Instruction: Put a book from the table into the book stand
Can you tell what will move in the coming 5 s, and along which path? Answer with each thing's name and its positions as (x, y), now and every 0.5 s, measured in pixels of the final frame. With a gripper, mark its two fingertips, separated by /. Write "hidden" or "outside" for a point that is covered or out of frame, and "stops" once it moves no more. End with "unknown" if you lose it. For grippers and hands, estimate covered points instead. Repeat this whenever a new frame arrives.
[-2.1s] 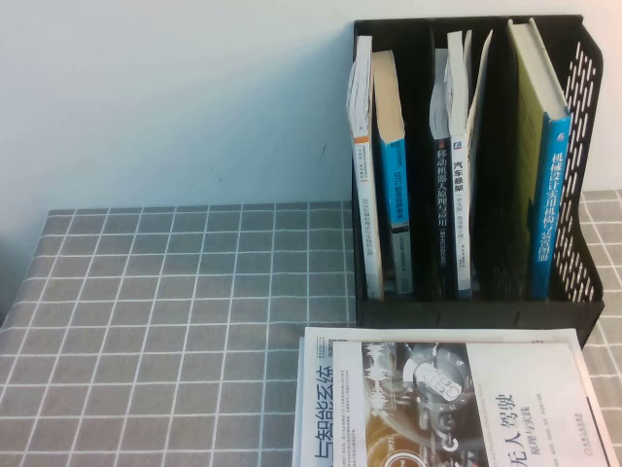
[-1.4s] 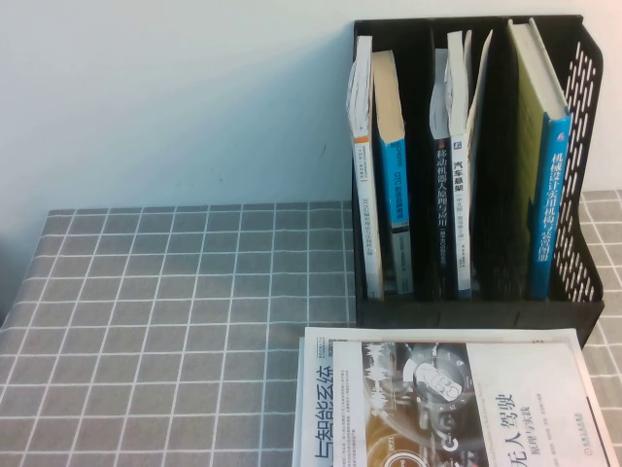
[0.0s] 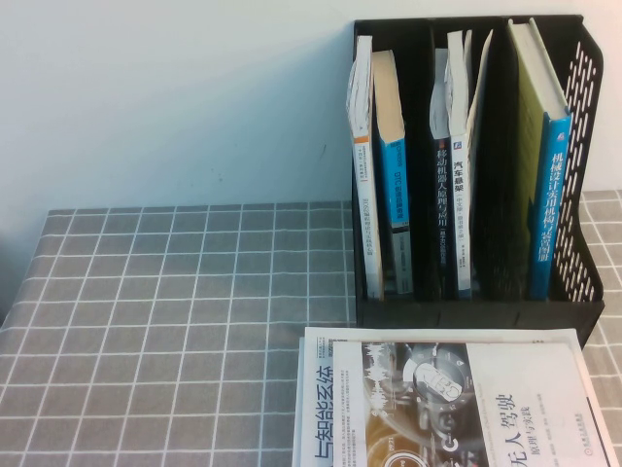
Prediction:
white paperback with steering wheel cover: (461, 428) (461, 428) (461, 428) (461, 428) (461, 428) (461, 428) (454, 426) (451, 425) (450, 425) (425, 425) (388, 427)
robot's left gripper: outside outside outside outside (62, 272)/(62, 272) (235, 289)/(235, 289) (254, 315)/(272, 298) (256, 336)/(283, 311) (256, 359)/(283, 332) (257, 361)/(281, 334) (261, 402)/(287, 371)
robot's right gripper: outside outside outside outside outside outside (581, 418)/(581, 418) (580, 411)/(580, 411) (591, 405)/(591, 405) (542, 414)/(542, 414) (513, 410)/(513, 410)

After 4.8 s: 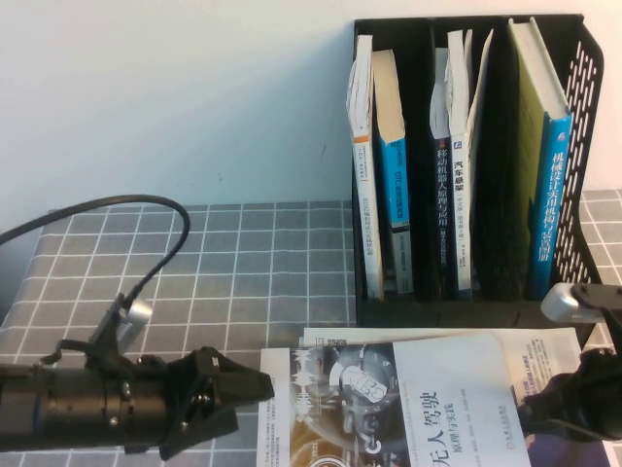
white paperback with steering wheel cover: (391, 427) (385, 426) (358, 432) (352, 434) (341, 331) (327, 202) (313, 73) (389, 81) (464, 89) (525, 101) (527, 129)
green hardcover with blue spine: (539, 159) (539, 159) (539, 159) (539, 159) (539, 159) (539, 159) (539, 159) (532, 159) (525, 160) (520, 161) (518, 162)
robot's left gripper: (247, 373)/(275, 346) (292, 422)/(310, 388) (301, 438)/(317, 407) (269, 409)/(278, 384) (270, 393)/(272, 386) (239, 268)/(241, 262) outside outside outside outside outside
robot's right gripper: (518, 411)/(518, 411) (512, 411)/(512, 411) (478, 423)/(478, 423) (483, 417)/(483, 417) (493, 391)/(493, 391) (567, 331)/(568, 331) outside outside outside outside outside

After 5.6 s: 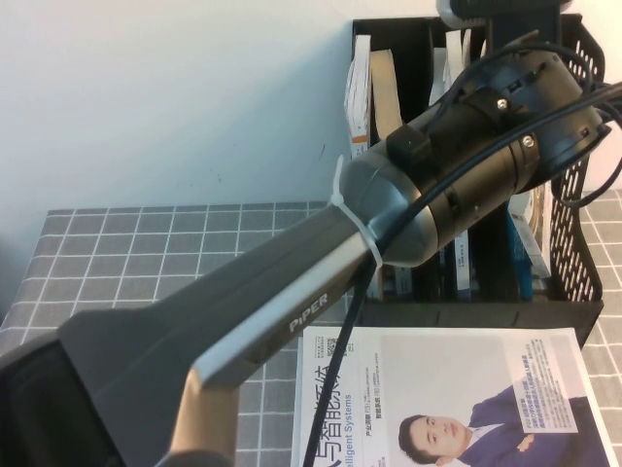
white paperback with steering wheel cover: (530, 163) (535, 147) (551, 155) (565, 165) (565, 164) (565, 163) (565, 162) (567, 167) stops
green hardcover with blue spine: (515, 162) (516, 162) (527, 161) (537, 160) stops
robot's left gripper: (571, 34)/(587, 29) outside (589, 22)/(605, 18) outside outside outside outside (215, 17)/(215, 17) (98, 258)/(98, 258) (87, 288)/(87, 289) (78, 270)/(78, 270)
robot's right gripper: outside outside outside outside (617, 283)/(617, 283) (517, 201)/(517, 201) (514, 198)/(514, 198) (523, 188)/(523, 188) (596, 295)/(596, 295) outside outside

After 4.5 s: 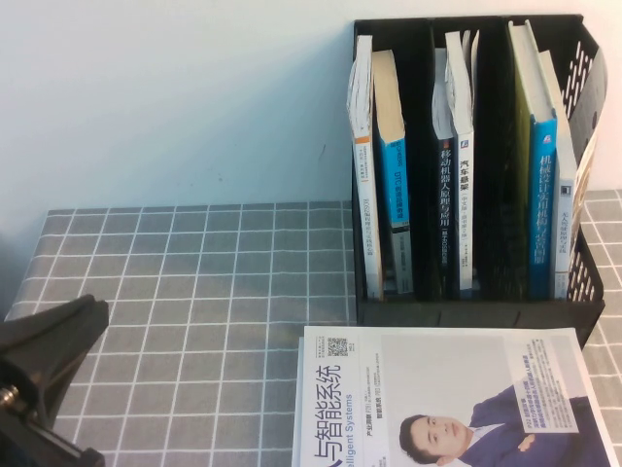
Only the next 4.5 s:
robot's left gripper: (87, 288)/(87, 289) (78, 270)/(78, 270) (78, 270)/(79, 271) outside outside outside stops

